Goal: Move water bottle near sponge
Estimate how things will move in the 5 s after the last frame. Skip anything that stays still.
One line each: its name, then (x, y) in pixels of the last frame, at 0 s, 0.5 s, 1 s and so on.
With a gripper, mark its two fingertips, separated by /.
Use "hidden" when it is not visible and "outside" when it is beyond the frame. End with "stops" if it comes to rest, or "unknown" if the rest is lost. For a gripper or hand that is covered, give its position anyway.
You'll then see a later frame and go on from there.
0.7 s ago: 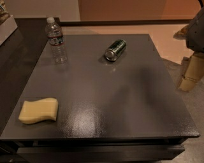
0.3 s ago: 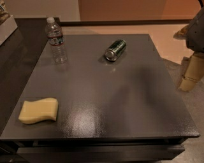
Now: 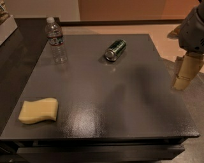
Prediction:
robot gripper with tan fingers: (176, 90)/(168, 36) (150, 80)/(149, 31) (128, 69)/(132, 27) (107, 59)/(116, 24) (87, 48)/(100, 21) (70, 46)/(83, 22) (53, 43)/(66, 23) (46, 44)/(58, 24) (43, 45)/(55, 25) (44, 41)/(49, 31) (46, 40)/(51, 32)

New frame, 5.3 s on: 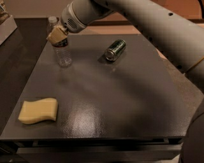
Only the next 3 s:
clear plastic water bottle: (60, 43) (62, 52) (64, 60) (60, 67) (56, 72) (56, 75) (57, 76)
robot gripper with tan fingers: (48, 40)/(52, 32) (51, 49)/(55, 40) (53, 59)/(58, 47) (49, 67)/(54, 54) (45, 73)/(50, 59) (44, 77)/(49, 62) (44, 79)/(50, 64)

